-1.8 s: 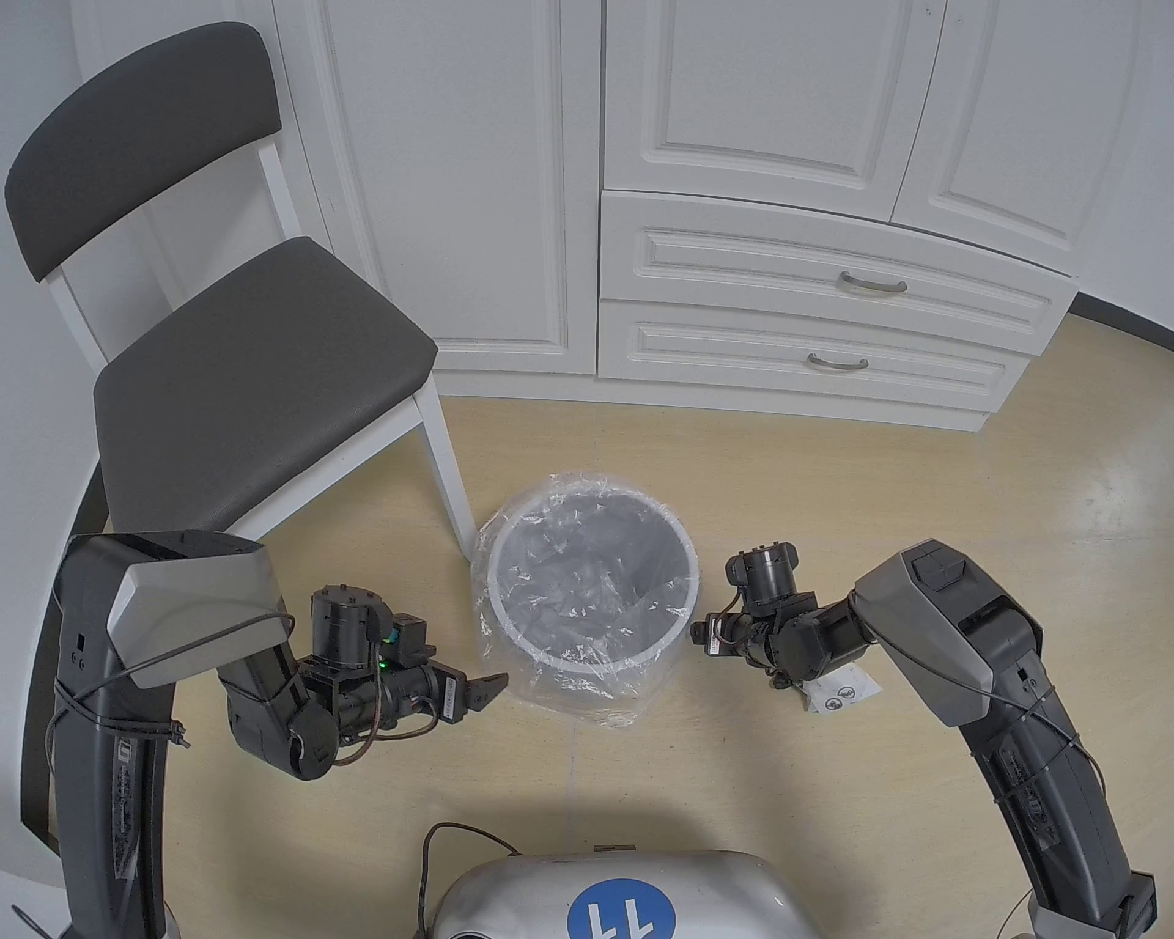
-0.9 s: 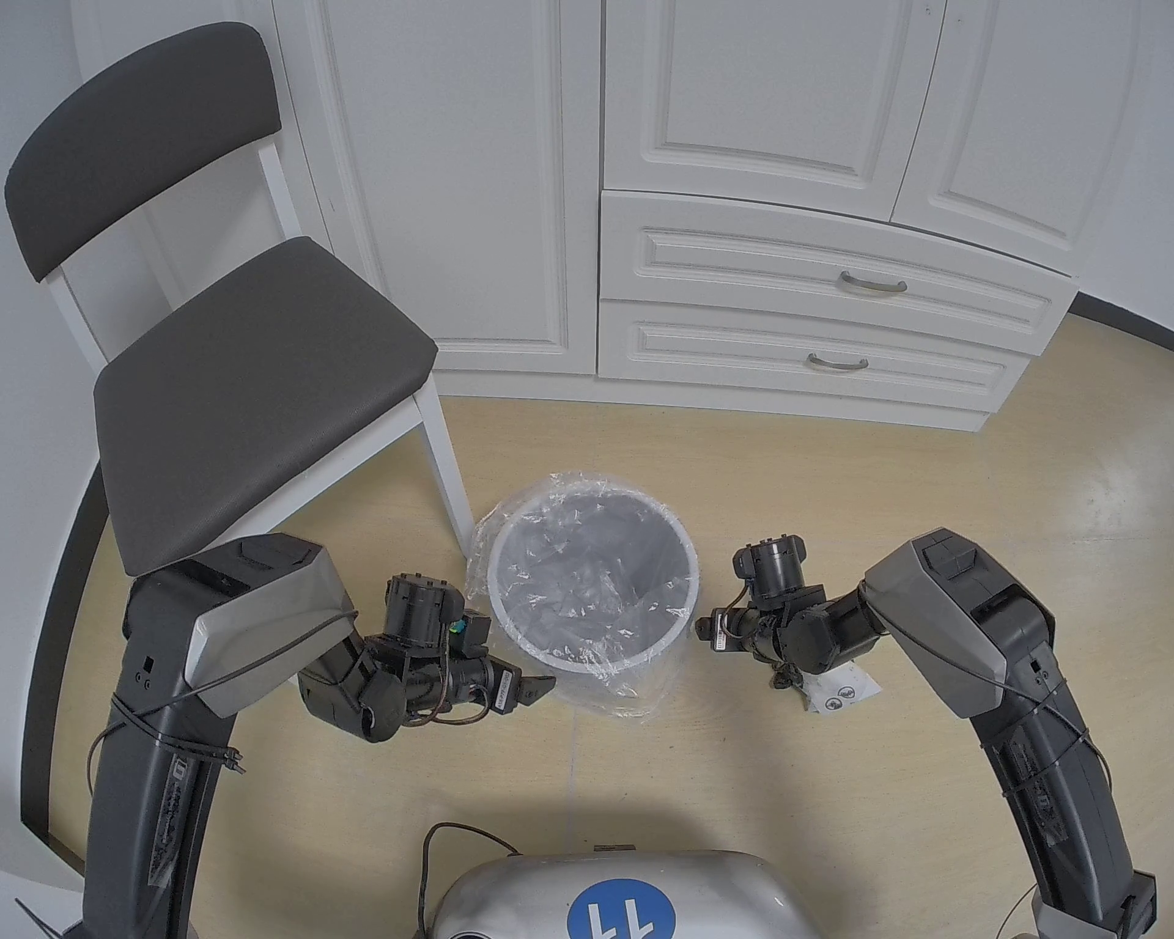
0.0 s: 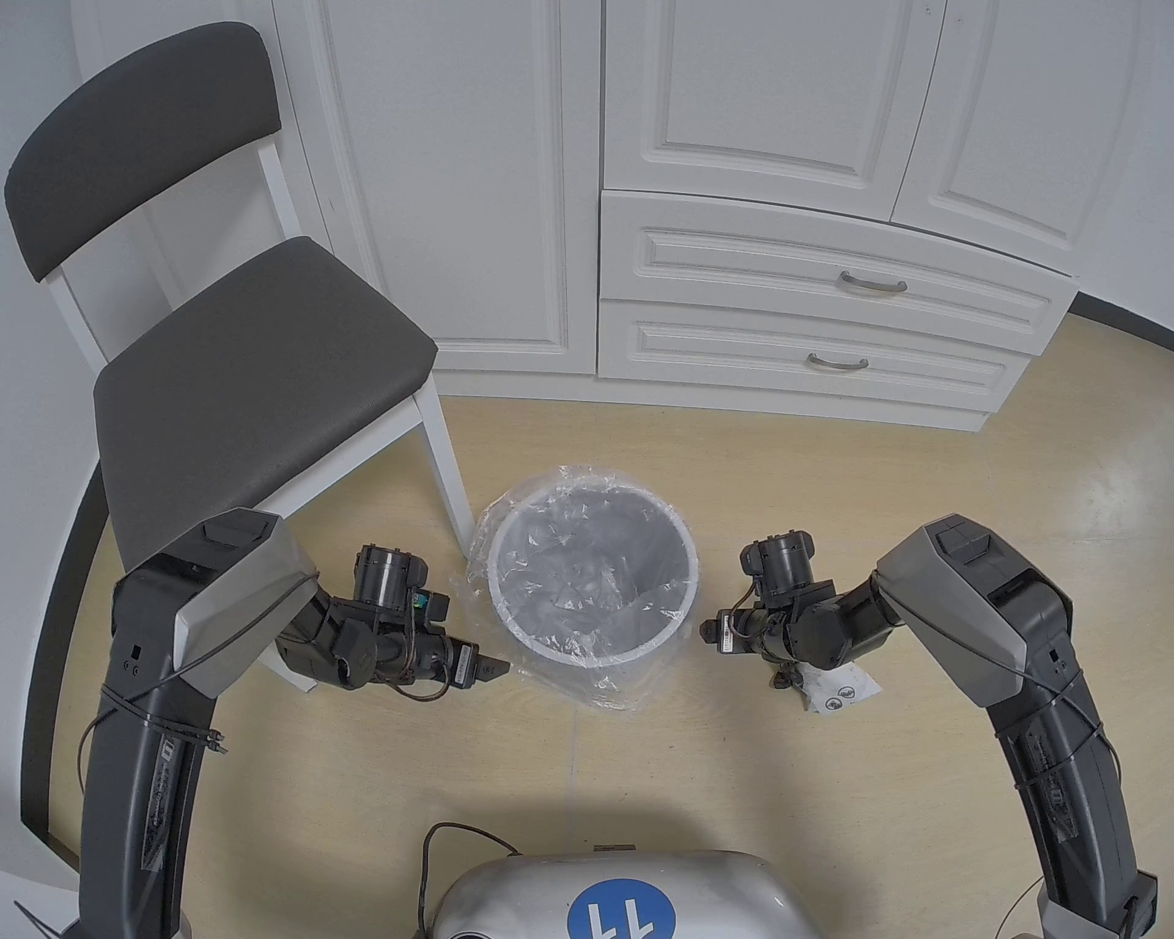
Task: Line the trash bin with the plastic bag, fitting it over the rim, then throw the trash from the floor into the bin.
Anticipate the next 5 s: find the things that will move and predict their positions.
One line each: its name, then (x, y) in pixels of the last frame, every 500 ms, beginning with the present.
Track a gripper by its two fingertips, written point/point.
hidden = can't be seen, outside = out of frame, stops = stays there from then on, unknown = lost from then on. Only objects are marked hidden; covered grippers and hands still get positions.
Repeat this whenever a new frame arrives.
round grey trash bin: (593, 574) (591, 574) (589, 573) (588, 573) (587, 572) (583, 591) (572, 621) (560, 649) (569, 607) (567, 620) (572, 624)
clear plastic bag: (583, 587) (581, 587) (580, 587) (578, 587) (578, 587) (577, 603) (570, 623) (560, 638) (567, 613) (565, 625) (569, 634)
robot's left gripper: (444, 645)/(507, 665) (430, 654)/(496, 680) (403, 641)/(470, 666) (388, 608)/(456, 621) (403, 556)/(474, 550) (417, 560)/(486, 550) (411, 595)/(482, 588) (413, 582)/(483, 575) (412, 580)/(480, 572) (421, 596)/(487, 592) (420, 636)/(486, 638)
robot's right gripper: (707, 629)/(776, 626) (698, 561)/(766, 571) (684, 593)/(751, 602) (706, 604)/(774, 603) (708, 526)/(775, 539) (678, 552)/(743, 569) (657, 606)/(727, 614) (649, 593)/(719, 601) (658, 565)/(724, 579) (651, 574)/(714, 590) (657, 590)/(720, 606)

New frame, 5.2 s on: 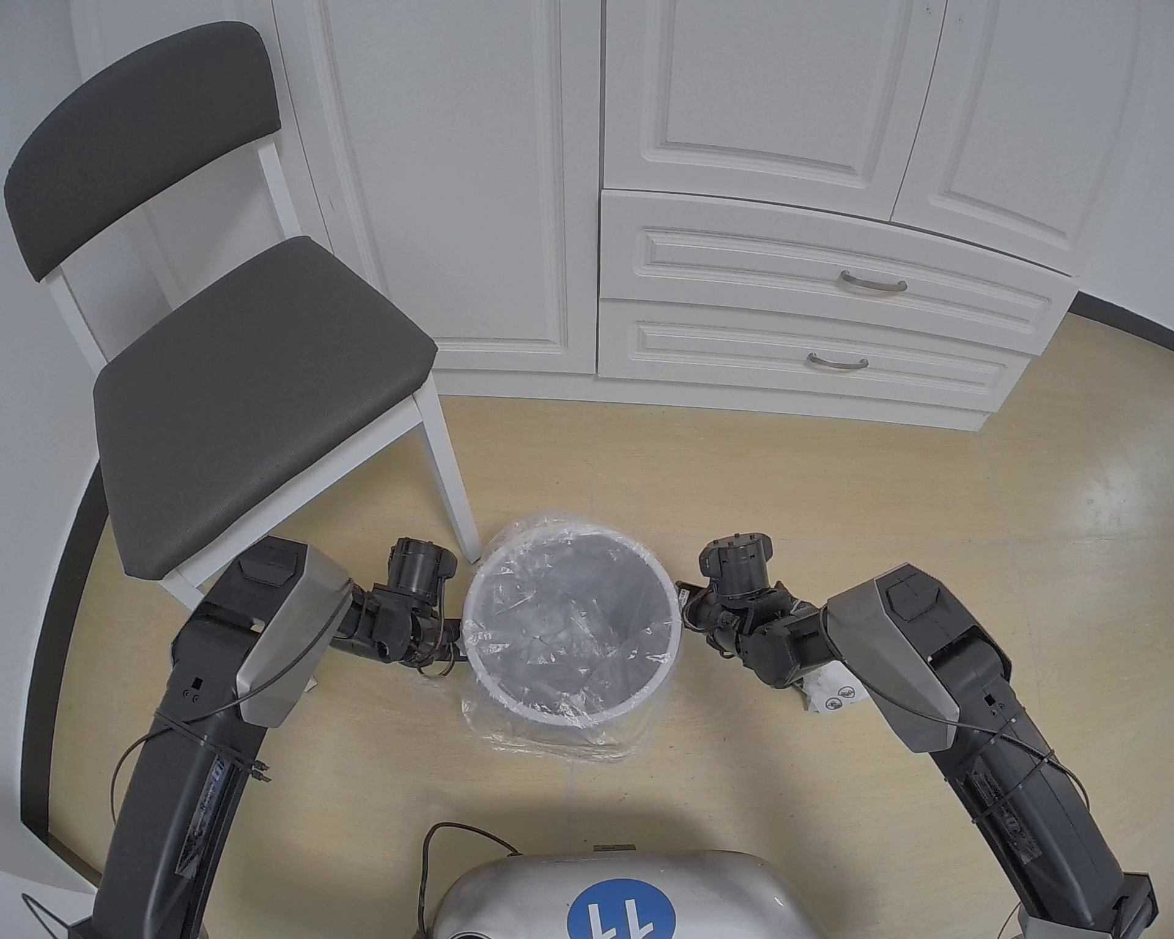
robot's left gripper: (412, 640)/(479, 641) (392, 643)/(460, 645) (368, 641)/(440, 650) (333, 626)/(413, 637) (292, 638)/(380, 658) (256, 645)/(349, 662) (228, 652)/(322, 679) (189, 620)/(283, 646) (175, 622)/(264, 656) stops
robot's right gripper: (657, 589)/(720, 605) (686, 575)/(749, 590) (736, 569)/(804, 574) (772, 590)/(844, 589) (838, 664)/(912, 649) (898, 620)/(966, 573) (916, 573)/(983, 519) (923, 617)/(986, 567) (878, 623)/(938, 585) (840, 664)/(897, 630) (824, 668)/(879, 638)

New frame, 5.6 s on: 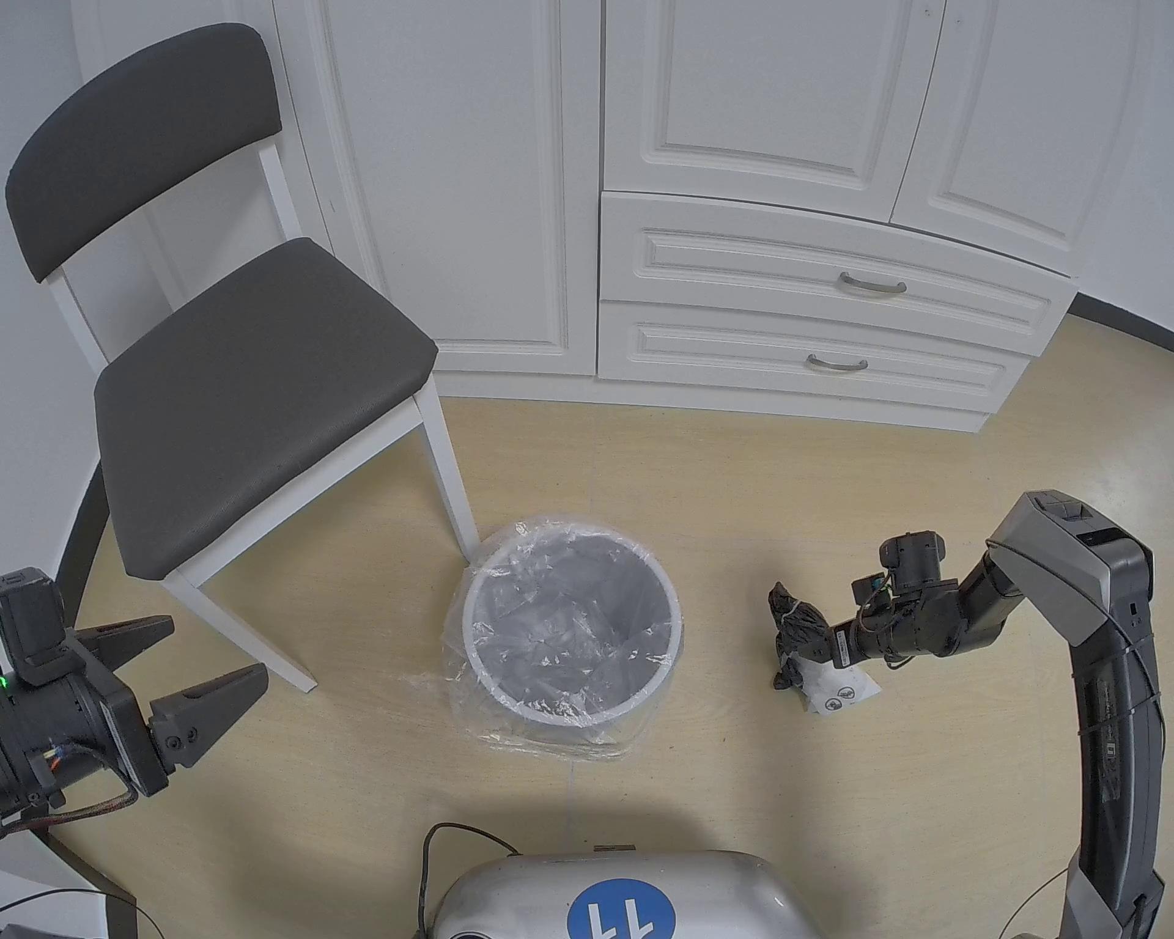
crumpled black wrapper with white label: (816, 655) (816, 655) (816, 655) (825, 634) (846, 581) (899, 470) (915, 329) (820, 264) (677, 365) (608, 529) (567, 582)
robot's left gripper: (171, 625)/(260, 671) (175, 632)/(266, 683) (179, 623)/(270, 672) (180, 623)/(272, 673) (176, 618)/(268, 672) (166, 609)/(258, 666) (158, 593)/(249, 652) (142, 579)/(234, 645) (137, 581)/(229, 656) stops
robot's right gripper: (803, 650)/(859, 629) (779, 638)/(832, 623) (783, 644)/(836, 631) (801, 653)/(822, 648) (828, 605)/(832, 604) (890, 461)/(895, 461) (925, 298)/(931, 299) (835, 216)/(842, 217) (664, 348)/(672, 347) (605, 537)/(612, 534) (567, 579)/(573, 577)

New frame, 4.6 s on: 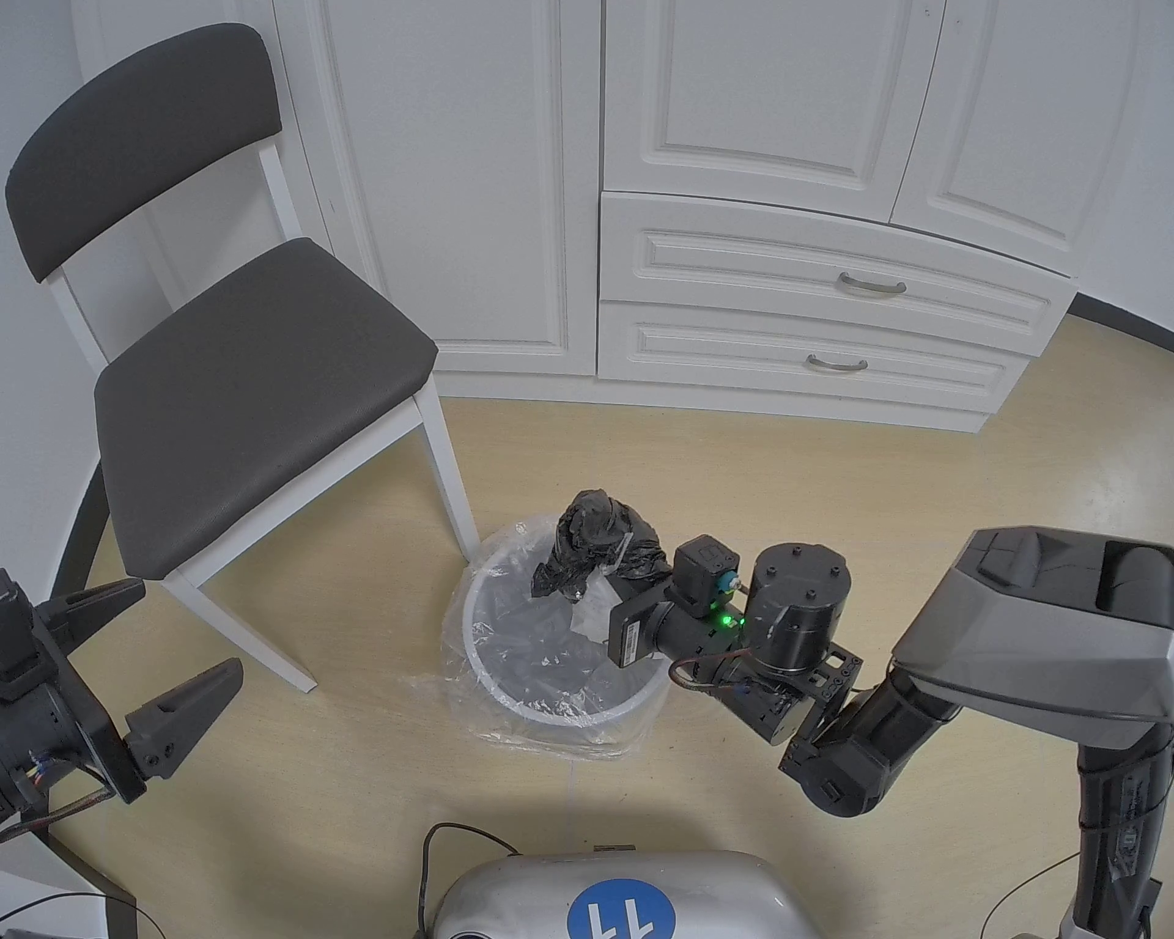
crumpled black wrapper with white label: (598, 563) (560, 587) (555, 592) (550, 598) (550, 590) (558, 603) (558, 605) (555, 584) (564, 576) (567, 581) (575, 613)
robot's right gripper: (601, 555)/(607, 553) (563, 580)/(568, 578) (564, 620)/(570, 618) (553, 590)/(559, 588) (553, 586)/(558, 584) (565, 597)/(571, 596) (560, 611)/(565, 610) (555, 566)/(560, 566) (583, 560)/(588, 560) (579, 575)/(585, 574) (541, 578)/(617, 567)

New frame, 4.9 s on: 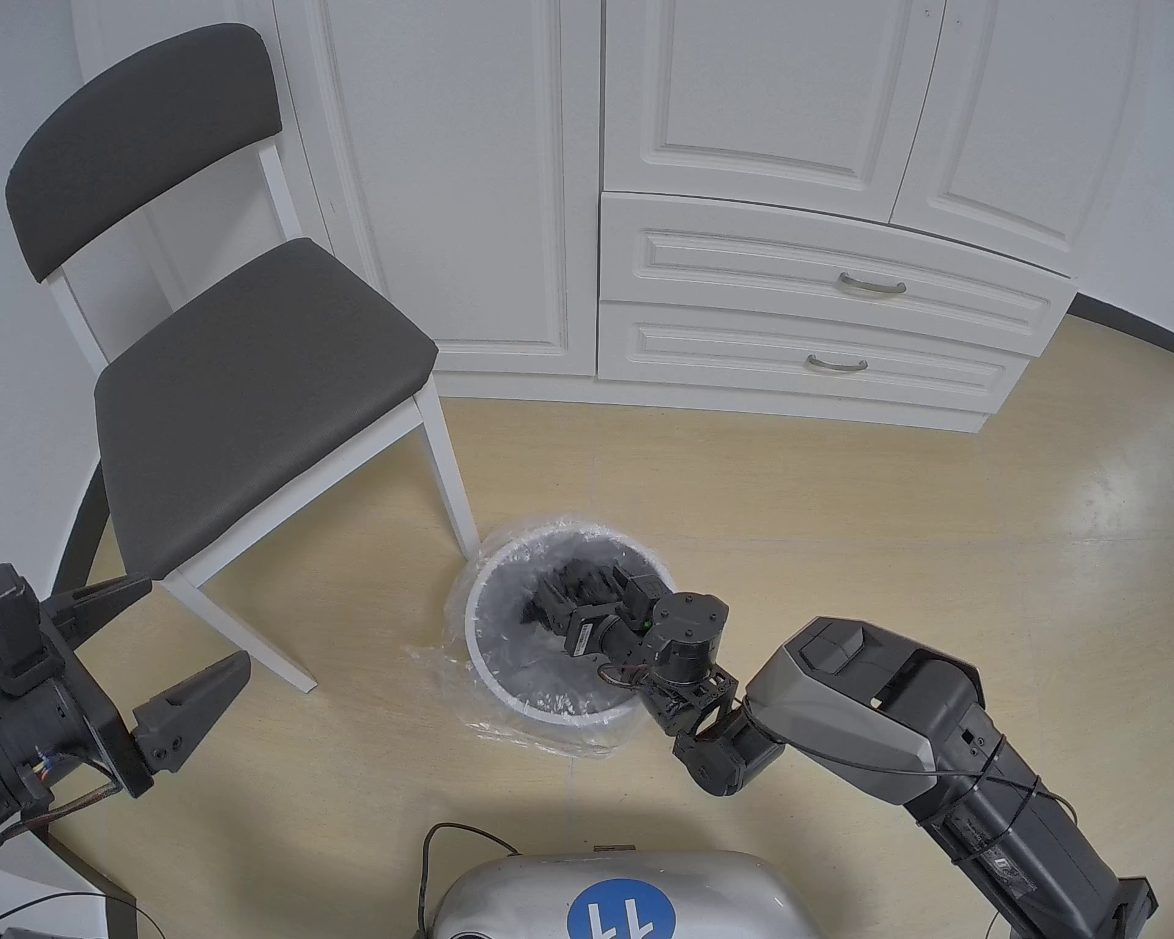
robot's left gripper: (147, 582)/(242, 657) (147, 582)/(241, 657) (161, 597)/(257, 672) (198, 601)/(297, 670) (90, 505)/(177, 553) outside outside outside outside outside/(25, 749) (26, 774)/(98, 799)
robot's right gripper: (544, 580)/(614, 570) (544, 559)/(622, 548) (612, 549)/(696, 524) (719, 518)/(805, 490) (881, 486)/(973, 467) (1104, 396)/(1172, 405) outside outside outside outside (1152, 739)/outside

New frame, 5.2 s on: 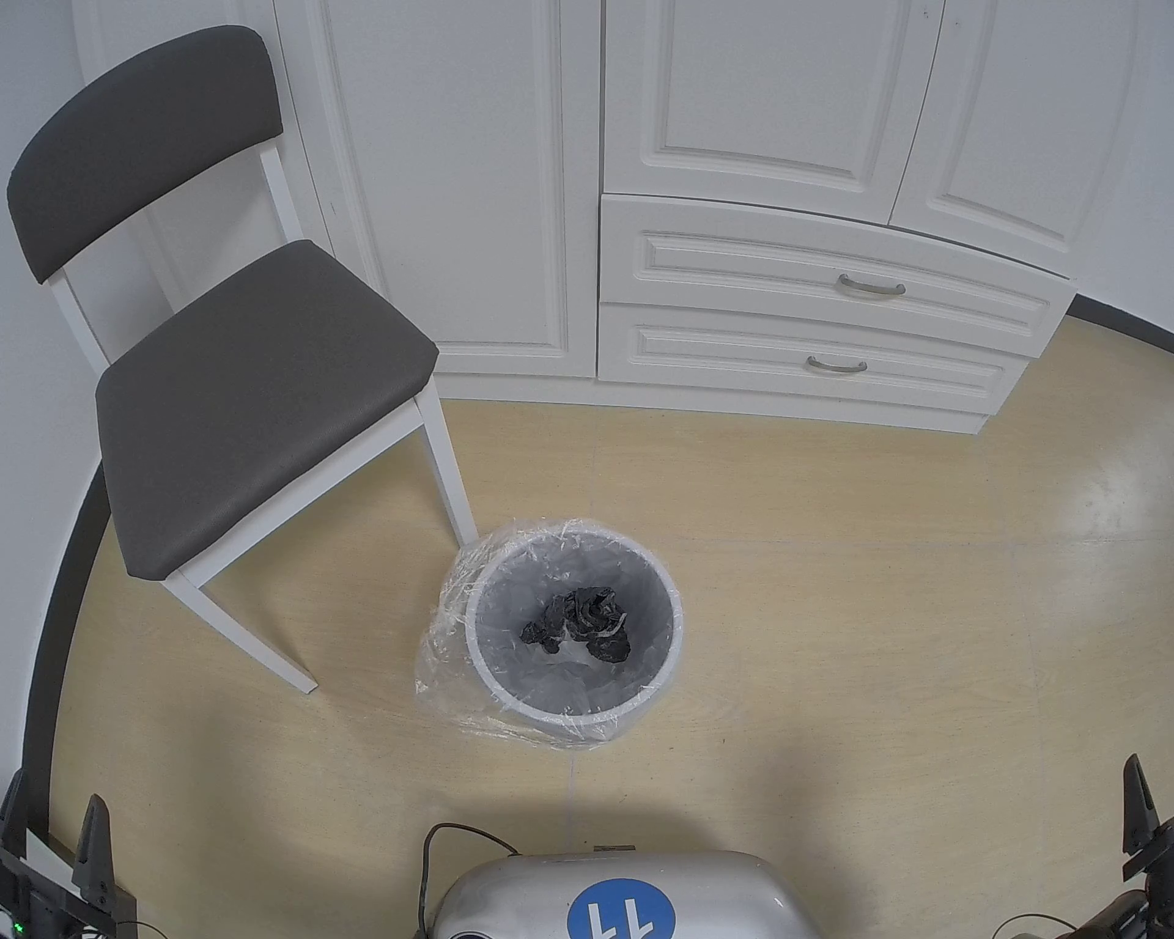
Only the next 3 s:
robot's left gripper: (26, 774)/(97, 798) (29, 776)/(101, 801) (52, 788)/(135, 829) stops
robot's right gripper: (1134, 758)/outside (1109, 782)/(1170, 742) (1095, 799)/(1166, 737) (1104, 788)/(1167, 741) (1089, 804)/(1153, 758) stops

